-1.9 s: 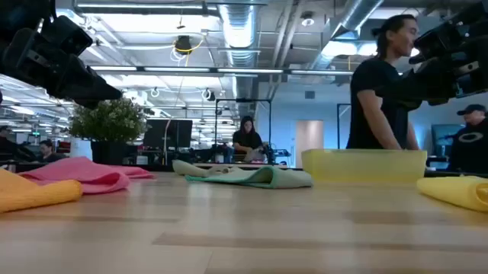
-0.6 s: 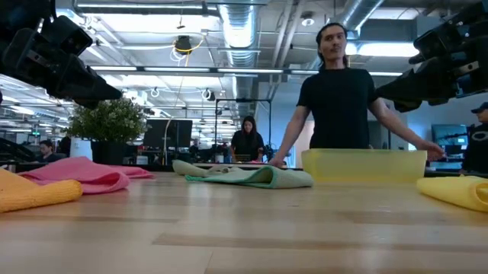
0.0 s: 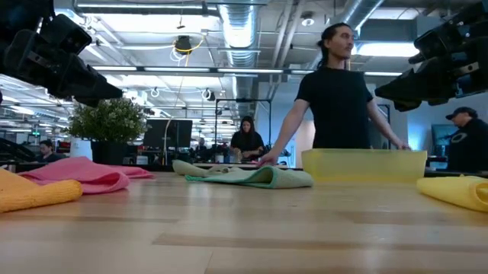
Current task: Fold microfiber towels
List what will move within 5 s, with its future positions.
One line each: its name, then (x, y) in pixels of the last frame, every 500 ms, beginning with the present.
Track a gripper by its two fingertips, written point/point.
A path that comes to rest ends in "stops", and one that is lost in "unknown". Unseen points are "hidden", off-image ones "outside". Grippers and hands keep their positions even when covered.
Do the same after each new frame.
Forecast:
robot's left gripper: (121, 91)/(121, 91) (122, 21)/(122, 21) (120, 14)/(120, 14) (120, 17)/(120, 17) (134, 42)/(134, 42) (145, 69)/(145, 69) (151, 58)/(151, 58) (153, 57)/(153, 57) (151, 61)/(151, 61) stops
robot's right gripper: (379, 92)/(374, 93) (377, 91)/(373, 91) (372, 44)/(368, 49) (364, 33)/(363, 33) (344, 49)/(344, 49) (384, 84)/(384, 84) (424, 123)/(429, 123) (443, 148)/(449, 145) (464, 168)/(467, 163) (466, 180)/(466, 174) (464, 188)/(463, 183)

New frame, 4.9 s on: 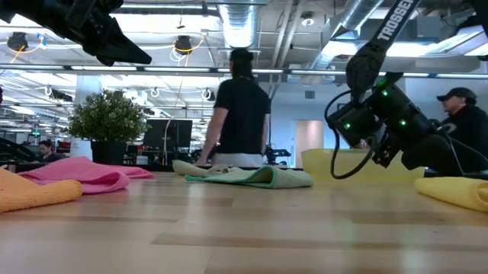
yellow microfiber towel: (467, 193) (466, 193) (453, 192) (424, 182) (379, 173) (330, 158) (281, 140) (231, 121) (227, 122) stops
robot's left gripper: (151, 61)/(151, 61) (149, 64)/(149, 64) (151, 81)/(151, 81) (172, 91)/(167, 86) (207, 106)/(203, 107) (218, 103)/(215, 106) (220, 104)/(219, 105) (217, 101)/(219, 103) (199, 98)/(201, 102) (198, 102)/(202, 104) (201, 109)/(208, 111)
robot's right gripper: (465, 188)/(463, 183) (455, 186)/(454, 186) (386, 168)/(386, 168) (336, 144)/(336, 144) (304, 120)/(304, 120) (278, 96)/(278, 96) (257, 67)/(258, 67) (245, 32)/(245, 32) (244, 29)/(244, 29) stops

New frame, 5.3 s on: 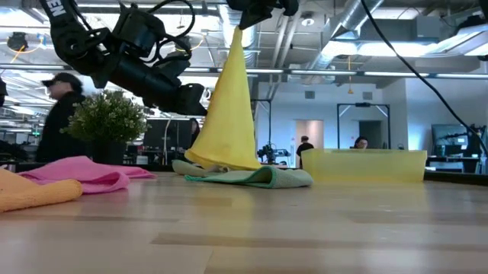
yellow microfiber towel: (226, 123) (226, 123) (226, 121) (227, 118) (226, 103) (233, 93) (238, 90) (242, 97) (233, 102) (213, 116) (180, 155)
robot's left gripper: (200, 112)/(207, 113) (199, 116)/(206, 116) (204, 121)/(204, 121) (195, 104)/(195, 104) (169, 72)/(169, 72) (186, 43)/(186, 43) (200, 19)/(200, 19) (187, 38)/(187, 38) (164, 39)/(164, 39) (105, 56)/(105, 56) (72, 94)/(72, 94)
robot's right gripper: (242, 28)/(242, 28) (242, 28)/(242, 28) (242, 28)/(242, 28) (255, 33)/(255, 33) (281, 42)/(281, 42) (292, 47)/(293, 47) (297, 24)/(297, 24) (304, 26)/(304, 26) (316, 36)/(316, 36) (327, 52)/(327, 52) (326, 71)/(326, 71)

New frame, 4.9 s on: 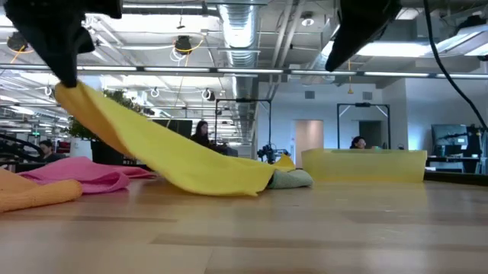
yellow microfiber towel: (180, 155) (180, 156) (180, 156) (181, 156) (181, 156) (181, 157) (189, 156) (202, 153) (216, 150) (220, 151) (215, 158)
robot's left gripper: (70, 90)/(70, 90) (86, 95)/(86, 95) (87, 94)/(87, 94) (90, 93)/(90, 93) (90, 93)/(90, 93) (89, 93)/(89, 93) (96, 92)/(96, 92) (142, 98)/(142, 98) (163, 118)/(163, 118) (172, 121)/(172, 121) (175, 121)/(177, 123)
robot's right gripper: (328, 69)/(328, 69) (317, 100)/(316, 101) (289, 141)/(277, 138) (259, 159)/(244, 154) (254, 174)/(240, 168) (256, 205)/(243, 197) (258, 151)/(258, 151) (274, 122)/(274, 122) (289, 126)/(289, 126) (294, 130)/(294, 130) (295, 137)/(295, 134)

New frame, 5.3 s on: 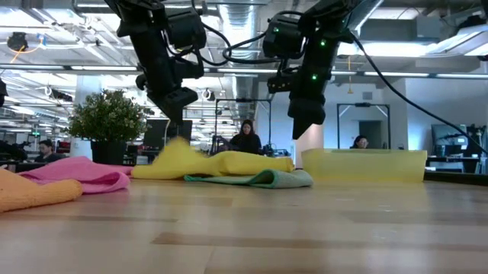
yellow microfiber towel: (210, 164) (212, 165) (215, 166) (218, 166) (224, 163) (225, 163) (224, 165) (224, 165) (226, 164) (231, 161) (238, 157)
pink microfiber towel: (85, 175) (85, 175) (85, 175) (89, 175) (108, 172) (122, 174) (126, 175) (126, 175) (128, 175) (132, 174) (135, 174)
robot's left gripper: (174, 119)/(180, 124) (161, 133)/(160, 138) (152, 160)/(145, 168) (142, 170)/(135, 179) (163, 154)/(163, 154) (169, 139)/(169, 139) (159, 154)/(158, 155) (163, 153)/(158, 158) (177, 142)/(177, 142) (198, 129)/(198, 129) (228, 140)/(228, 140)
robot's right gripper: (295, 138)/(295, 133) (300, 142)/(299, 135) (295, 124)/(293, 119) (295, 120)/(293, 116) (299, 111)/(297, 108) (300, 100)/(299, 98) (300, 100)/(299, 98) (300, 100)/(299, 98) (300, 100)/(299, 98) (303, 103)/(302, 100) (306, 104)/(305, 101)

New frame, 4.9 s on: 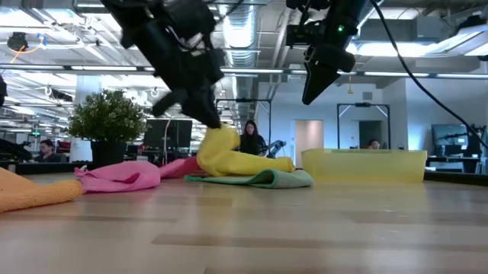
yellow microfiber towel: (236, 158) (246, 155) (252, 152) (254, 155) (254, 158) (254, 158) (254, 160) (253, 165) stops
robot's left gripper: (223, 133)/(223, 133) (254, 131)/(254, 131) (266, 124)/(266, 124) (267, 125)/(264, 129) (266, 129)/(262, 136) (226, 95)/(222, 95) (202, 65)/(196, 62) (198, 67)/(193, 66) stops
robot's right gripper: (306, 104)/(304, 101) (310, 105)/(308, 102) (312, 106)/(309, 103) (312, 106)/(310, 103) (313, 106)/(310, 103) (296, 117)/(288, 114) (276, 150)/(268, 145) (287, 168)/(278, 162) (286, 184)/(277, 177) (277, 166)/(276, 166) (281, 169)/(276, 164)

